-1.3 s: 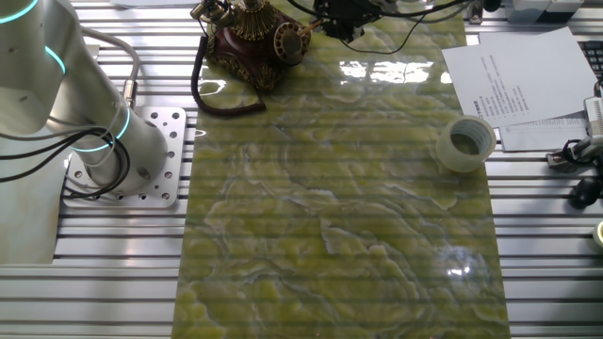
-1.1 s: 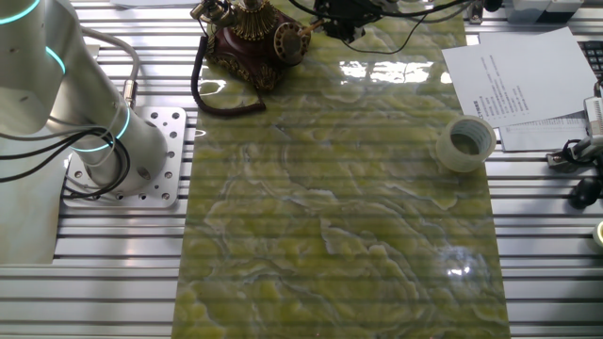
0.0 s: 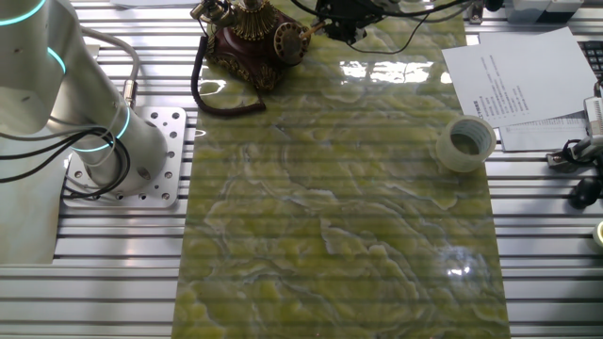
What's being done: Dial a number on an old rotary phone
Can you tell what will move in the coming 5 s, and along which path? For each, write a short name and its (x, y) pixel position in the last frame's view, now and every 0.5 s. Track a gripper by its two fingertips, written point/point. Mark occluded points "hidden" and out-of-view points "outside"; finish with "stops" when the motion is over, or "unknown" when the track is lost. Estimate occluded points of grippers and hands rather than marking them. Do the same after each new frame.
wooden stick: (318, 27) (318, 29) (319, 30) (319, 33) (320, 34) (320, 36) (320, 37) (322, 36) (328, 34) (329, 31) (335, 38)
gripper: (316, 32)/(317, 34) (316, 33)/(318, 36) (317, 34)/(318, 37) (317, 37)/(319, 40) (317, 38)/(319, 41) (317, 41)/(319, 44) (318, 41)/(319, 44) (320, 40)/(321, 43) (326, 37)/(327, 40) (327, 34)/(329, 37) (335, 39)/(337, 43)

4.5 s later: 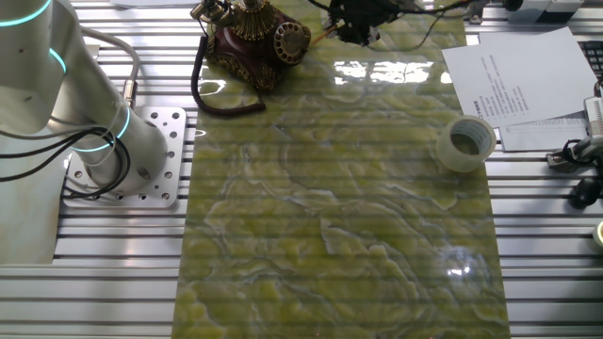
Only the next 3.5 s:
wooden stick: (329, 31) (335, 38) (339, 48) (342, 60) (344, 73) (337, 112) (305, 128) (308, 124)
gripper: (328, 34)/(329, 37) (335, 40)/(337, 44) (340, 48)/(342, 51) (343, 58)/(344, 61) (343, 68)/(344, 71) (343, 70)/(343, 76) (341, 62)/(344, 84) (342, 64)/(345, 81)

